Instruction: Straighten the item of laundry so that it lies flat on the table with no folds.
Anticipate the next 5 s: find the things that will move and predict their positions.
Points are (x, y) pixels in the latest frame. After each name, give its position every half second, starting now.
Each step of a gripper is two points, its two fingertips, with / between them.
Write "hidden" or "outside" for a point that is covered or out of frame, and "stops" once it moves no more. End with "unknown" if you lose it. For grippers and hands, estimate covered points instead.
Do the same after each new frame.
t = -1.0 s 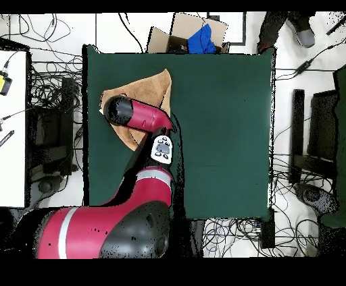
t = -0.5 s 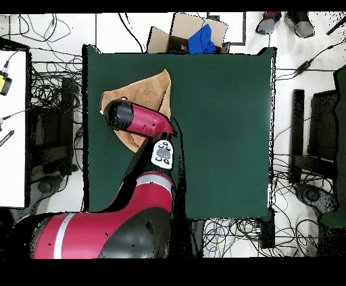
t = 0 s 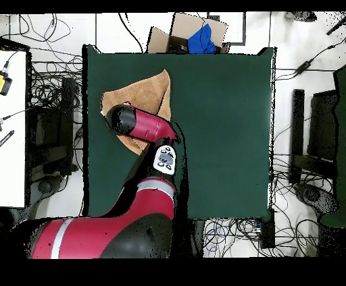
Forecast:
tan towel: (142, 112) (142, 112) (143, 113) (144, 114) (145, 114) (146, 114) stops
gripper: (131, 110)/(138, 118) (137, 112)/(144, 120) (149, 111)/(155, 119) (153, 114)/(158, 122) (159, 117)/(164, 125) (168, 121)/(174, 129) (184, 125)/(190, 133) (204, 128)/(210, 136) (209, 120)/(215, 128) (195, 113)/(201, 121) (181, 103)/(189, 110)

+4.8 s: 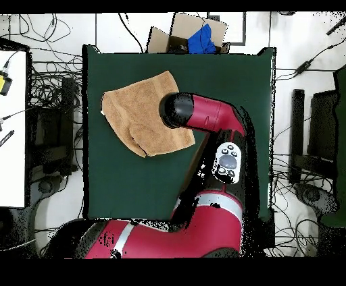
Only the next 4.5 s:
tan towel: (149, 115) (149, 115) (149, 115) (149, 115) (149, 112) (150, 107) (152, 104) (154, 102) (159, 98) (164, 96)
gripper: (188, 109)/(195, 117) (173, 96)/(181, 103) (160, 92)/(167, 100) (152, 96)/(160, 103) (151, 93)/(158, 100) (153, 84)/(160, 91) (156, 78)/(164, 85) (158, 77)/(166, 83) (162, 74)/(169, 81) (180, 67)/(186, 74)

